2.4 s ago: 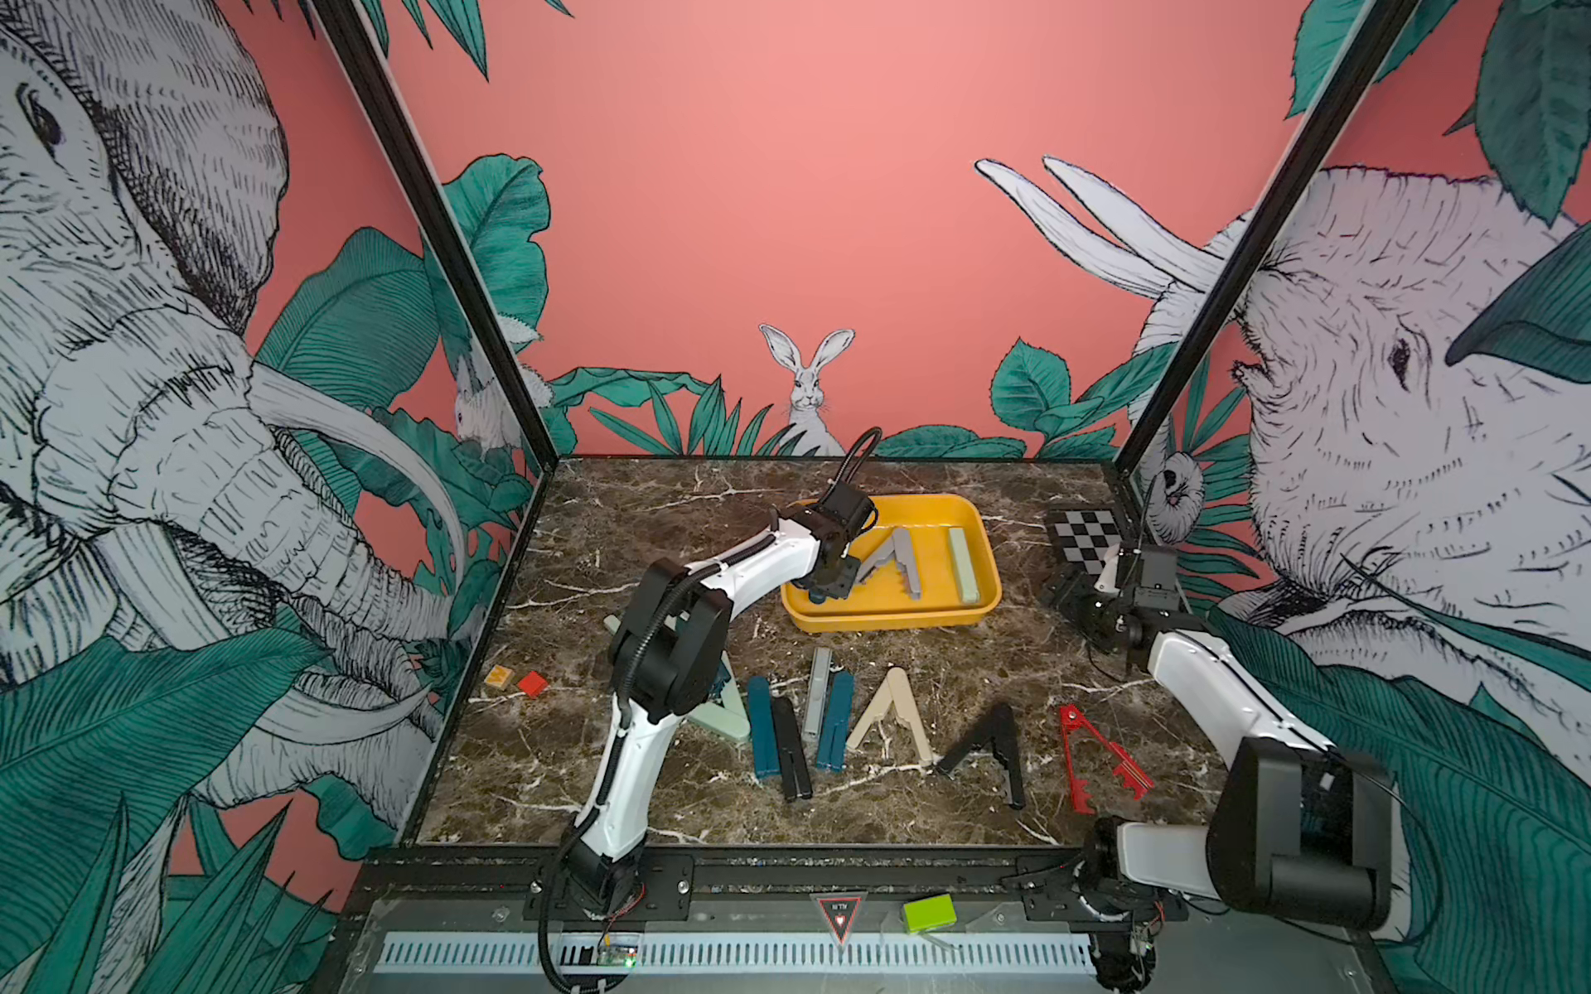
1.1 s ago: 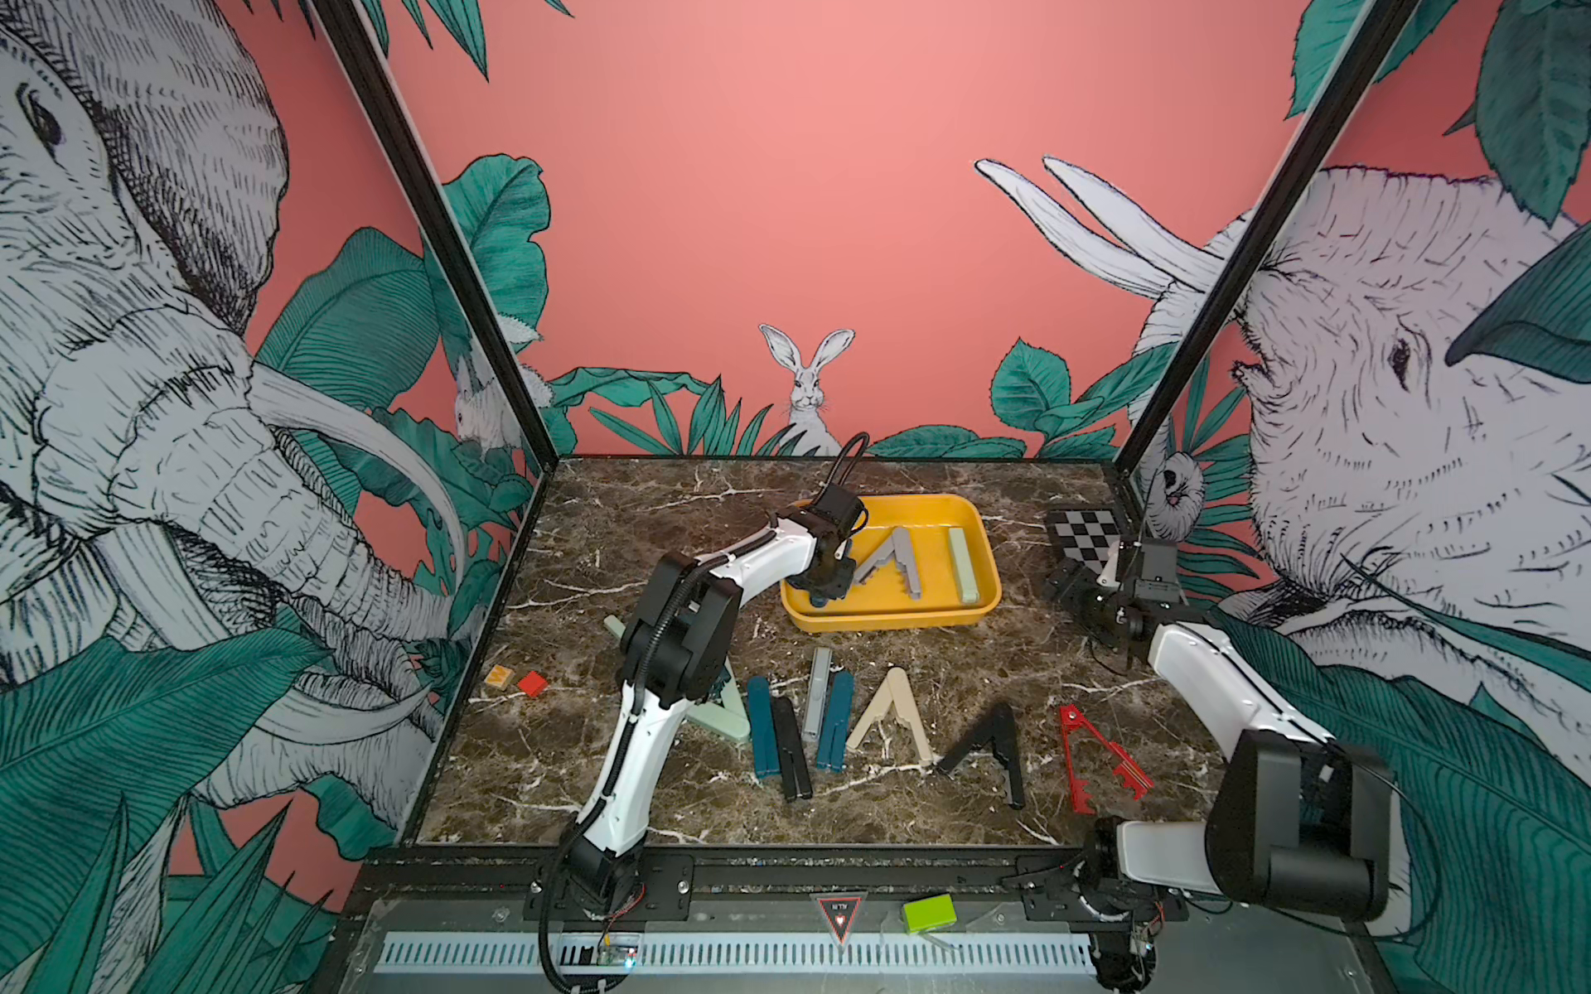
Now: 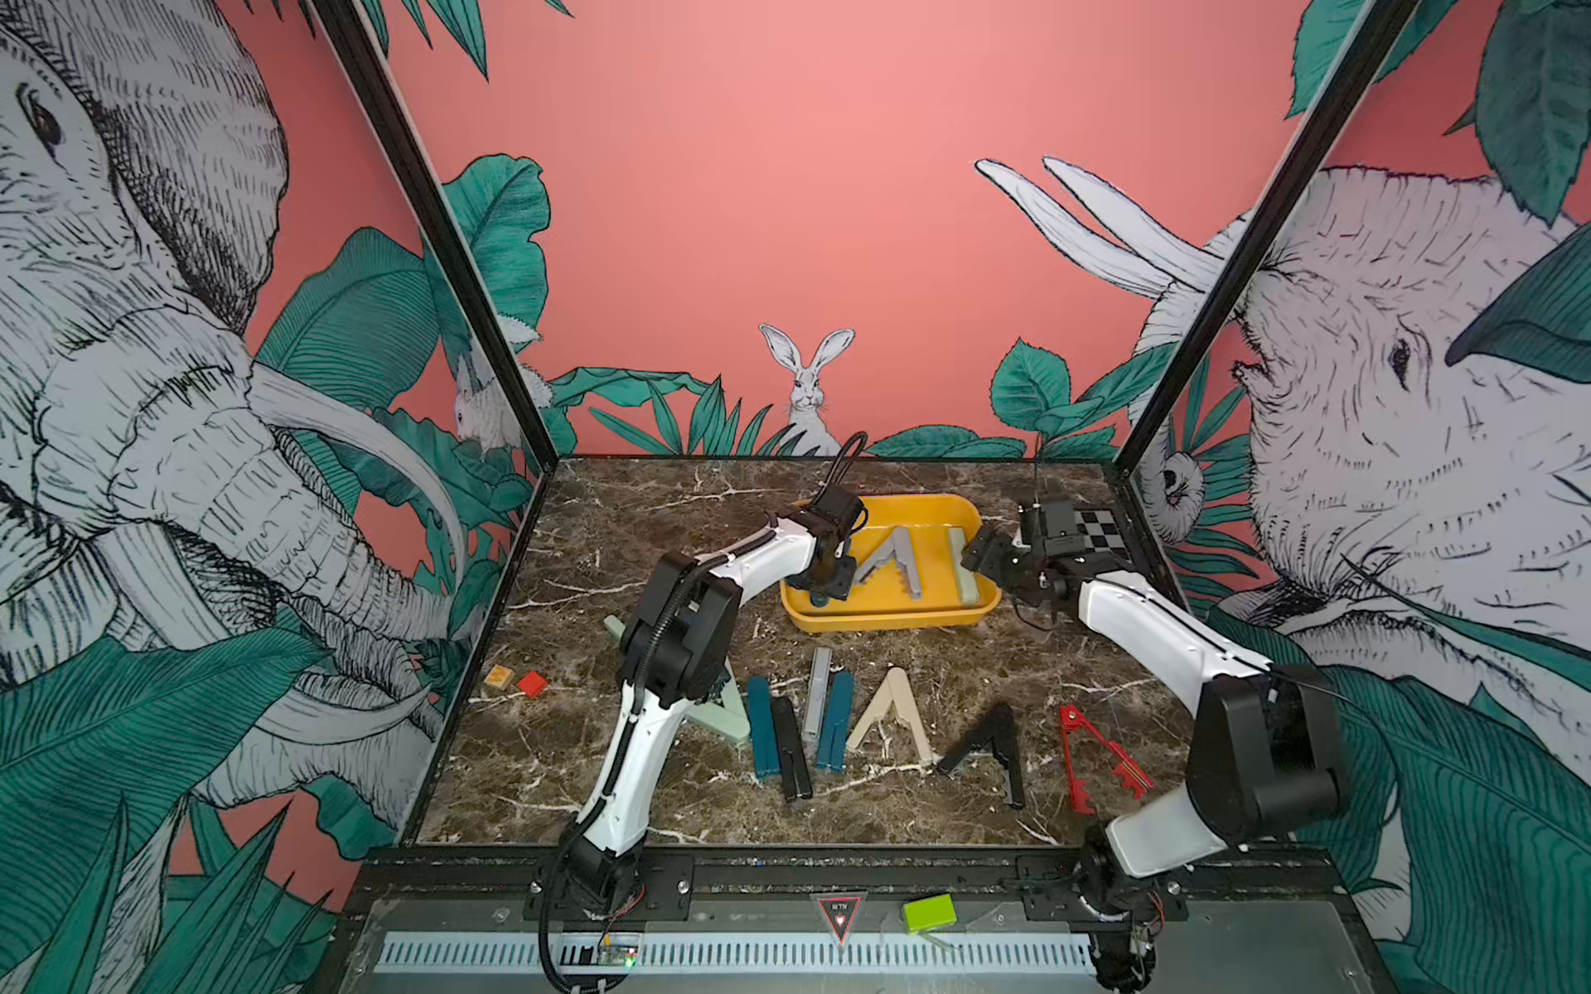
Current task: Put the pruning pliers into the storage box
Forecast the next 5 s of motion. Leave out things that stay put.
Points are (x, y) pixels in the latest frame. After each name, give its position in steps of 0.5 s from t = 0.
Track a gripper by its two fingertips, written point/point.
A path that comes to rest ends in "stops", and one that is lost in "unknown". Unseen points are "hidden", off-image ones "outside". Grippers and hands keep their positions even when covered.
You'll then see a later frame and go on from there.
robot's left gripper: (814, 581)/(843, 588) (809, 549)/(849, 556) (763, 534)/(821, 545) (743, 588)/(805, 597) (755, 618)/(815, 626) (774, 633)/(834, 647) (800, 645)/(857, 664) (808, 652)/(865, 673) (811, 661)/(864, 685) (811, 662)/(865, 686) (814, 637)/(869, 662)
robot's right gripper: (962, 551)/(1002, 575) (907, 553)/(950, 571) (876, 560)/(924, 574) (881, 561)/(931, 573) (870, 555)/(920, 567) (869, 559)/(914, 567) (878, 560)/(917, 569) (887, 559)/(933, 572) (889, 554)/(924, 567) (905, 570)/(924, 574) (897, 566)/(935, 577)

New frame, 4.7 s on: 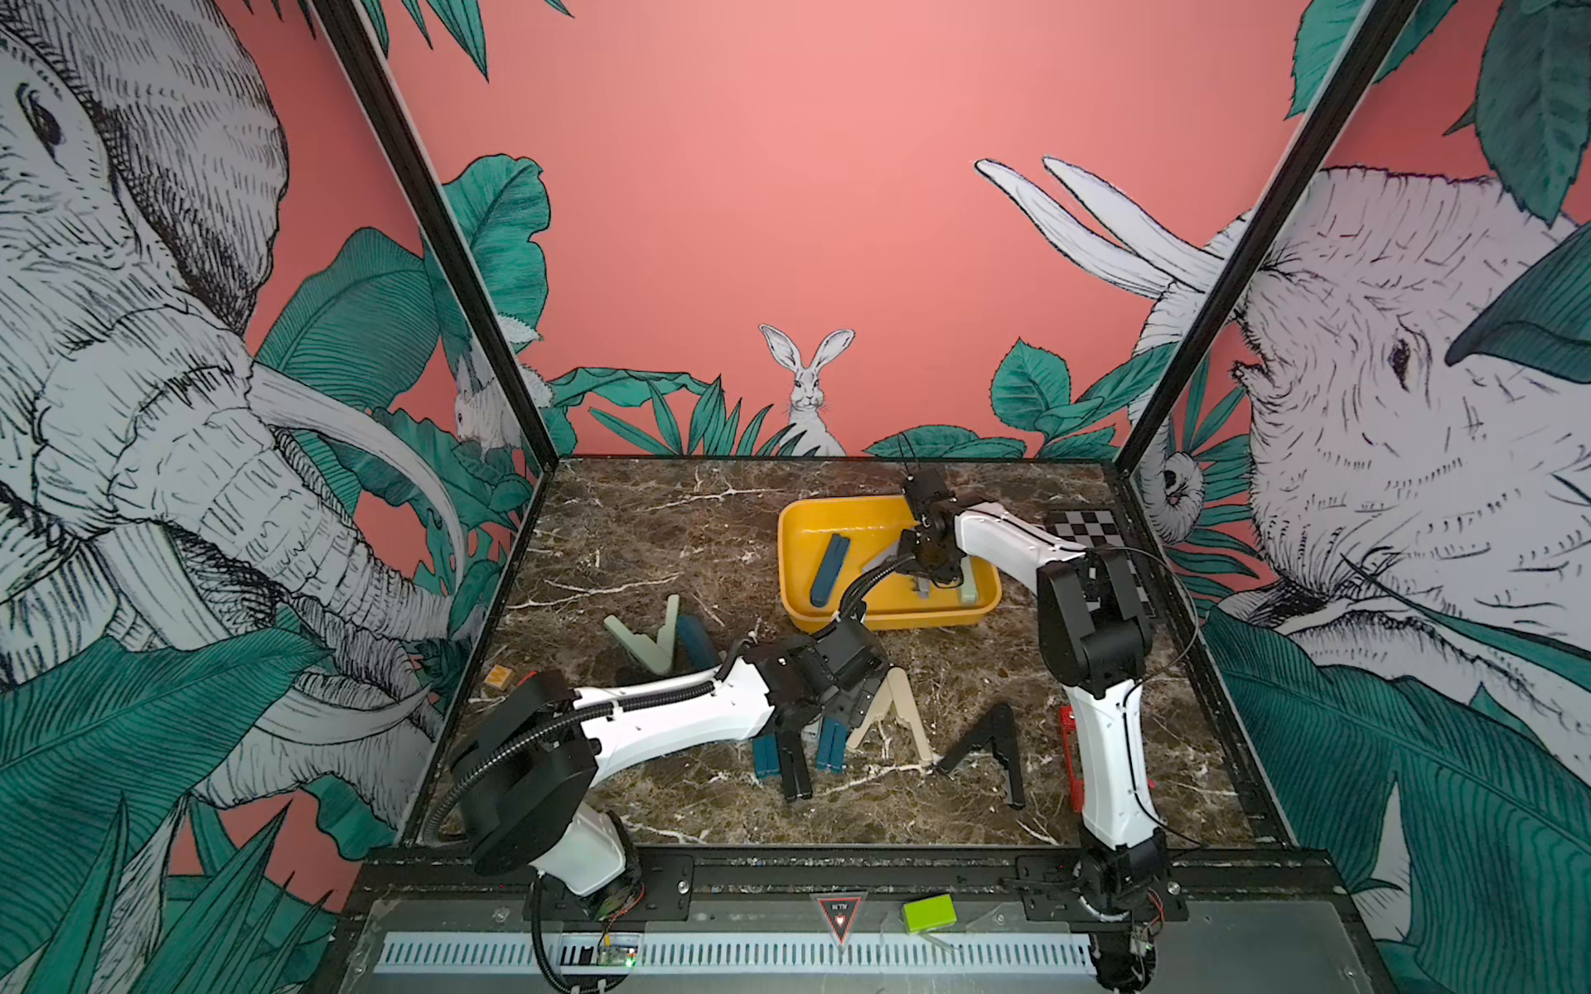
gray V-shaped pliers: (905, 559) (905, 559) (905, 559) (905, 559) (905, 559) (899, 557) (893, 557) (887, 554) (880, 557) (868, 567) (868, 567)
robot's left gripper: (808, 660)/(863, 684) (808, 628)/(864, 652) (818, 576)/(871, 597) (834, 554)/(880, 571) (850, 549)/(890, 563) (851, 552)/(891, 563) (840, 559)/(880, 570) (838, 555)/(879, 566) (807, 535)/(853, 545) (780, 549)/(827, 557) (772, 552)/(820, 561)
robot's right gripper: (903, 568)/(928, 574) (895, 561)/(932, 573) (897, 557)/(934, 570) (889, 549)/(932, 566) (887, 546)/(929, 563) (902, 550)/(912, 554) (906, 549)/(916, 553) (900, 551)/(926, 559) (888, 550)/(916, 558) (880, 561)/(909, 564) (872, 558)/(901, 559)

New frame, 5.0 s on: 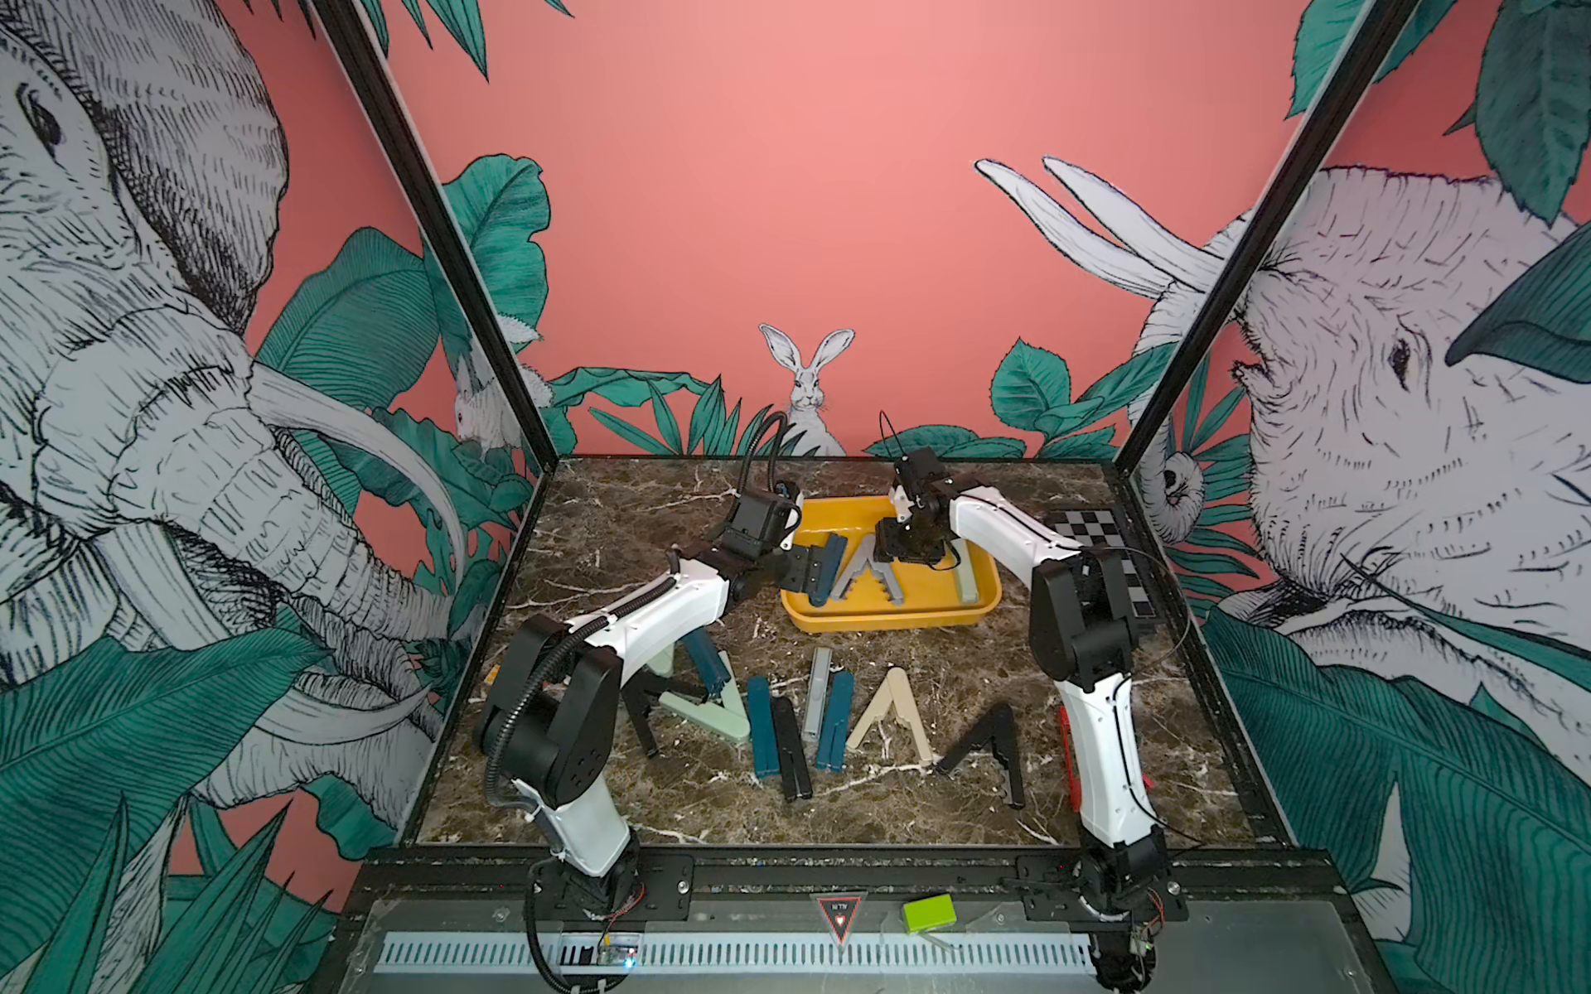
teal pliers: (835, 718) (835, 718) (835, 718) (835, 718) (835, 718) (835, 718) (835, 718) (834, 718) (838, 698) (892, 555) (921, 556)
robot's left gripper: (772, 552)/(820, 561) (767, 554)/(815, 564) (762, 557)/(810, 566) (791, 591)/(843, 607) (834, 665)/(875, 679) (839, 684)/(874, 697) (831, 697)/(862, 708) (833, 703)/(853, 710) (835, 685)/(853, 691) (885, 503)/(904, 506) (924, 536)/(940, 537)
robot's right gripper: (872, 558)/(901, 559) (842, 572)/(869, 576) (835, 567)/(863, 572) (867, 526)/(903, 530) (941, 547)/(979, 556) (949, 558)/(987, 568) (950, 558)/(987, 569) (954, 562)/(991, 573) (960, 560)/(997, 572) (983, 562)/(1020, 576) (1012, 569)/(1049, 586)

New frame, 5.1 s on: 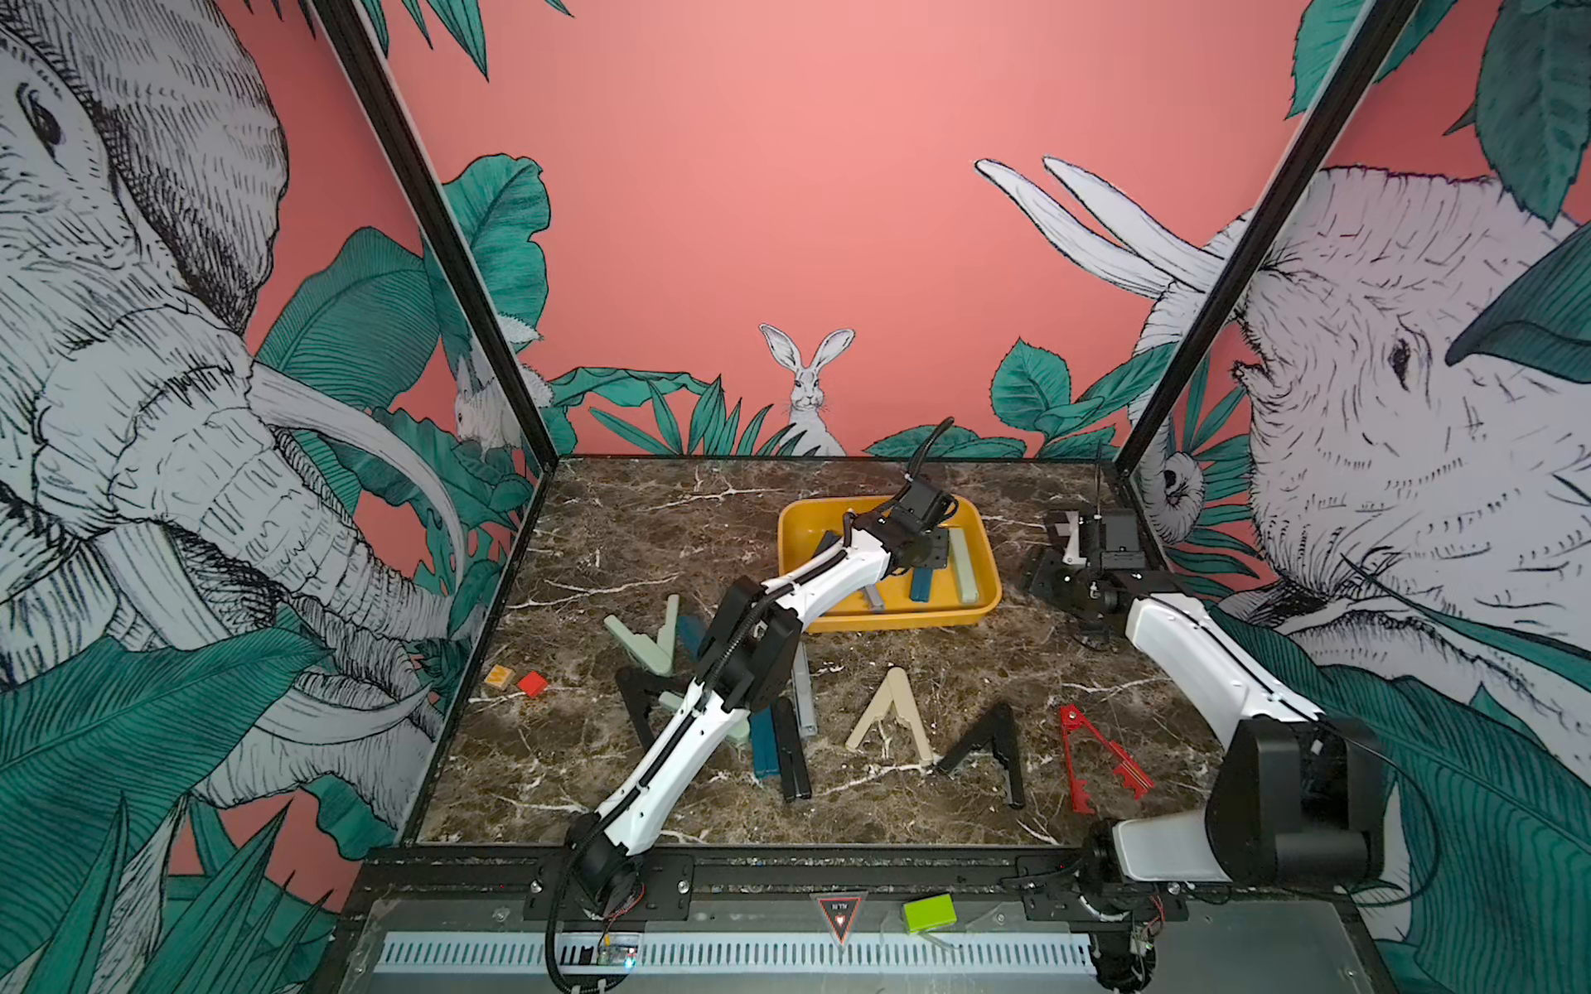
black pliers: (989, 745) (989, 745) (989, 745) (989, 745) (989, 745) (989, 745) (989, 745) (989, 745) (989, 745) (987, 743) (985, 648)
robot's left gripper: (922, 545)/(938, 545) (916, 550)/(937, 549) (914, 557)/(933, 557) (913, 554)/(928, 554) (916, 554)/(937, 549) (922, 554)/(945, 545) (910, 549)/(948, 539) (893, 496)/(946, 493) (862, 524)/(915, 528) (832, 516)/(885, 516) (778, 535)/(833, 533)
robot's right gripper: (1015, 571)/(1052, 589) (1022, 577)/(1058, 596) (1027, 580)/(1062, 599) (1029, 582)/(1064, 603) (1028, 582)/(1062, 603) (1028, 605)/(1062, 626) (1000, 665)/(1041, 687) (973, 718)/(1032, 746) (957, 738)/(1017, 764) (976, 747)/(990, 753) (982, 656)/(998, 662)

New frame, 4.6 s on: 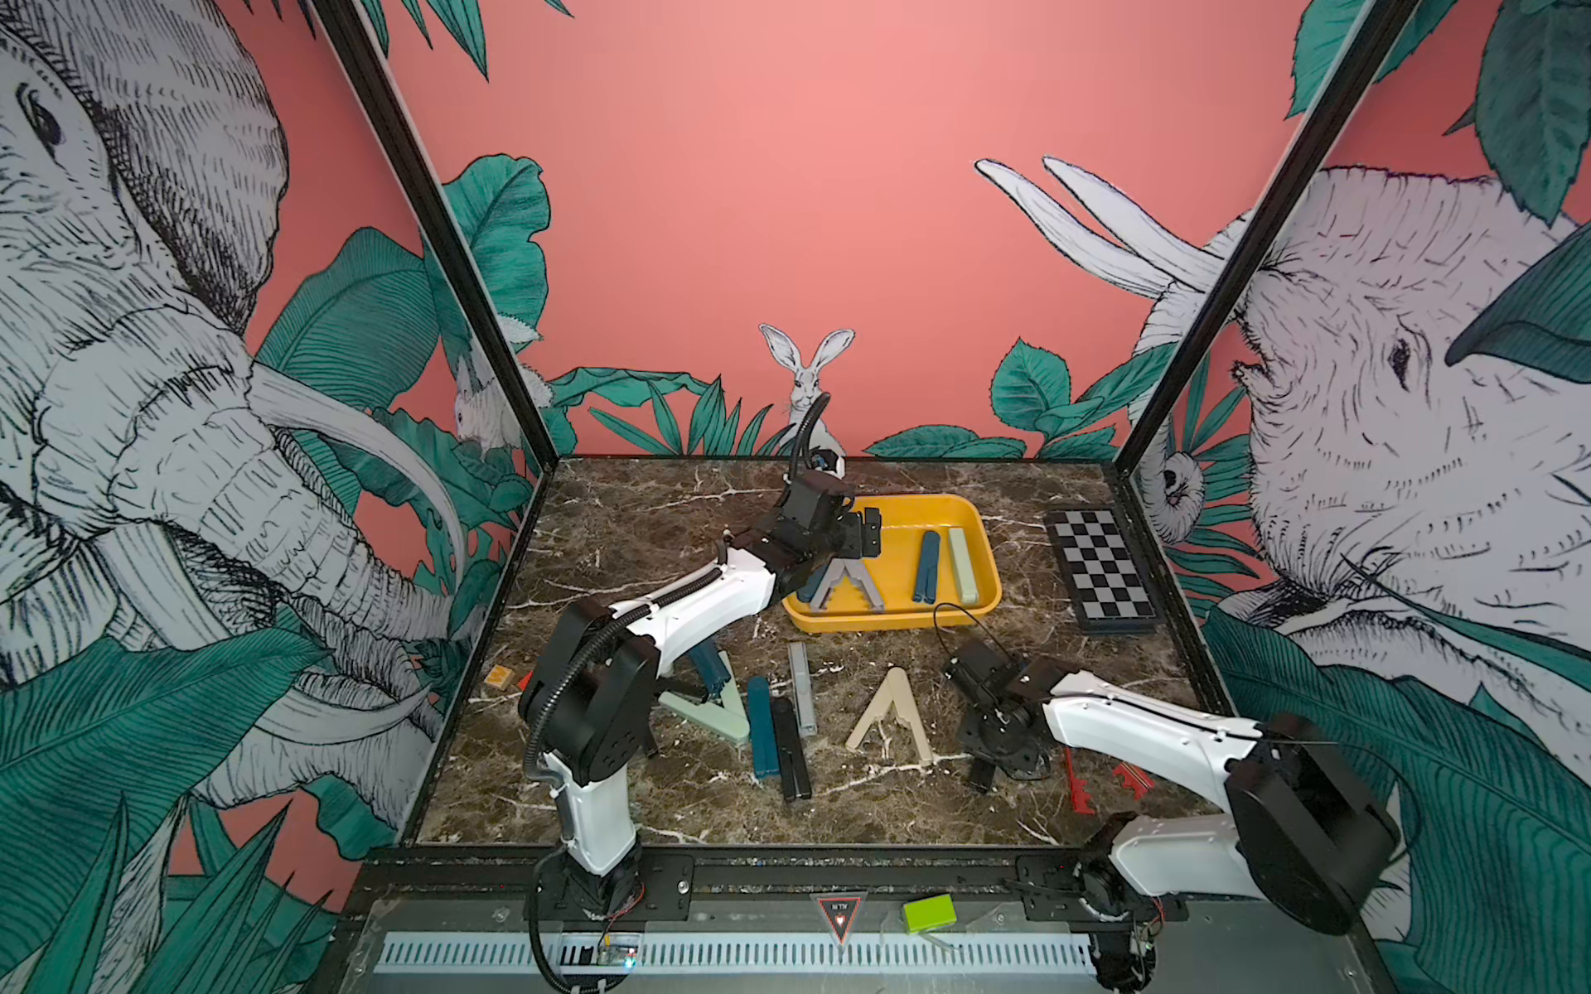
black pliers: (987, 743) (985, 624) (897, 547) (905, 557) (920, 562) stops
robot's left gripper: (824, 518)/(877, 517) (768, 539)/(825, 537) (736, 564)/(796, 562) (725, 578)/(785, 575) (725, 580)/(785, 577) (721, 581)/(782, 579) (720, 584)/(780, 581) (711, 590)/(772, 587) (701, 598)/(762, 597) (700, 611)/(760, 613) (696, 616)/(757, 619)
robot's right gripper: (976, 744)/(990, 750) (980, 622)/(996, 628) (885, 544)/(898, 546) (891, 555)/(904, 557) (916, 567)/(929, 568) (911, 569)/(934, 569) (909, 557)/(938, 557) (914, 529)/(960, 538) (892, 633)/(953, 644) (855, 700)/(914, 709) (875, 728)/(901, 732)

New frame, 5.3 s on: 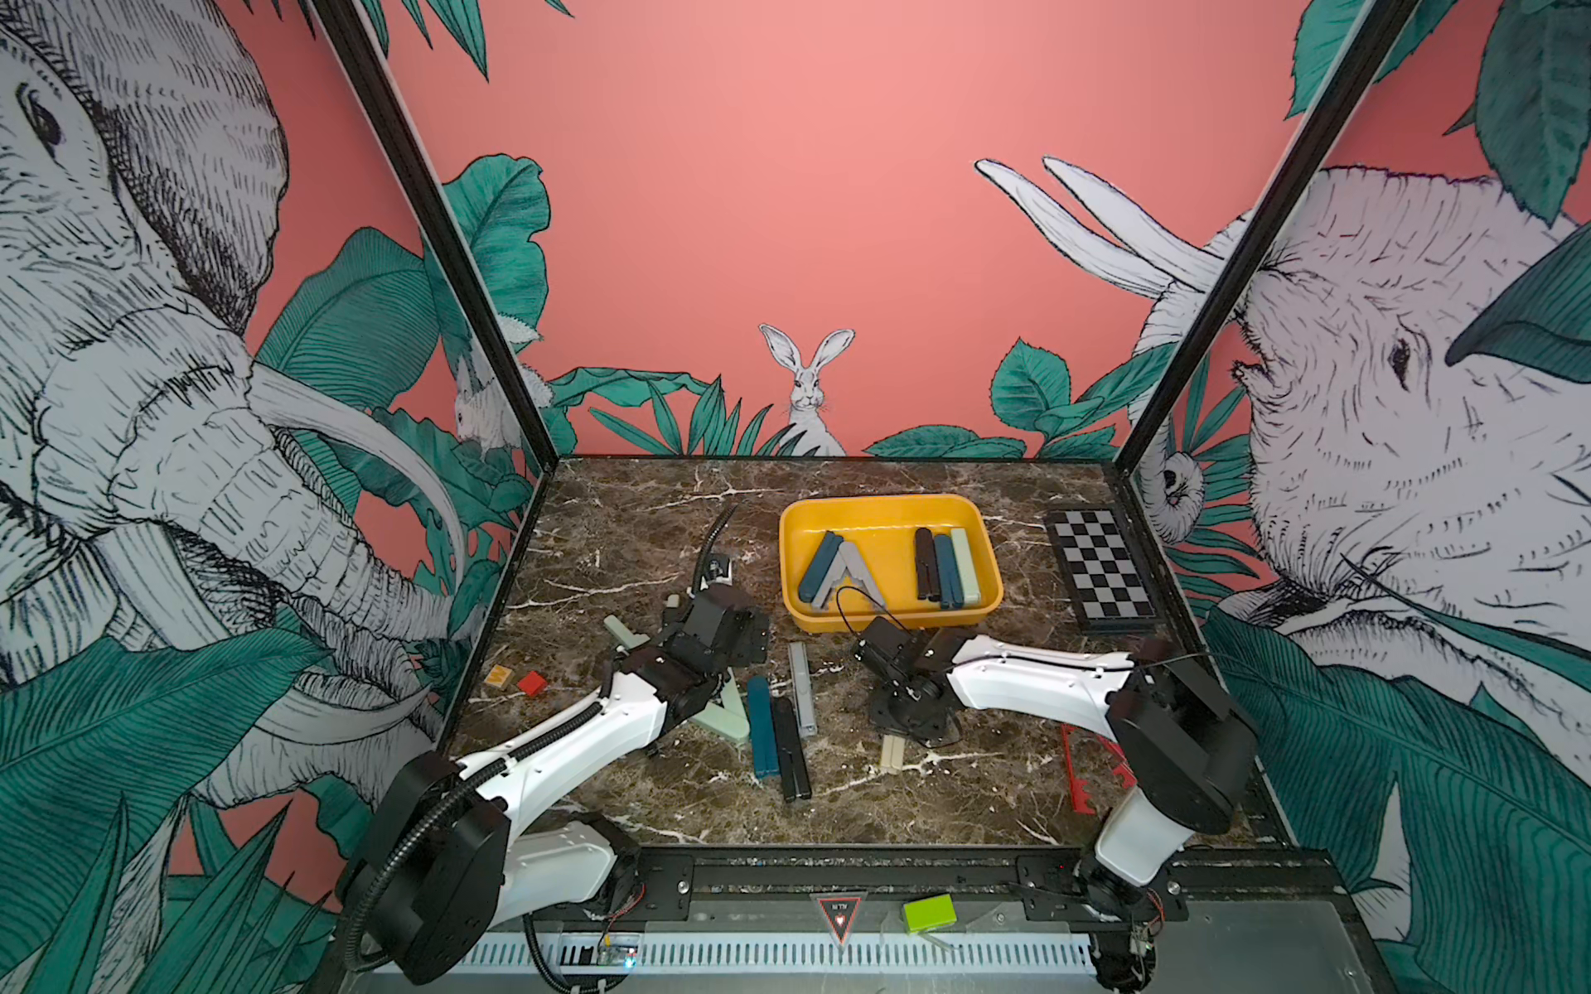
beige pliers: (895, 721) (918, 652) (916, 559) (903, 551) (904, 562) stops
robot's left gripper: (693, 615)/(755, 617) (690, 620)/(751, 621) (688, 626)/(749, 624) (689, 628)/(750, 626) (690, 625)/(752, 624) (701, 620)/(763, 621) (698, 620)/(759, 621) (700, 617)/(761, 619) (714, 617)/(775, 621) (761, 642)/(821, 649) (792, 664)/(835, 664)
robot's right gripper: (884, 724)/(899, 728) (901, 661)/(916, 662) (912, 545)/(927, 546) (890, 555)/(903, 555) (890, 564)/(903, 564) (899, 563)/(912, 564) (900, 571)/(919, 571) (889, 566)/(918, 567) (893, 553)/(926, 555) (919, 537)/(955, 540) (954, 553)/(990, 558)

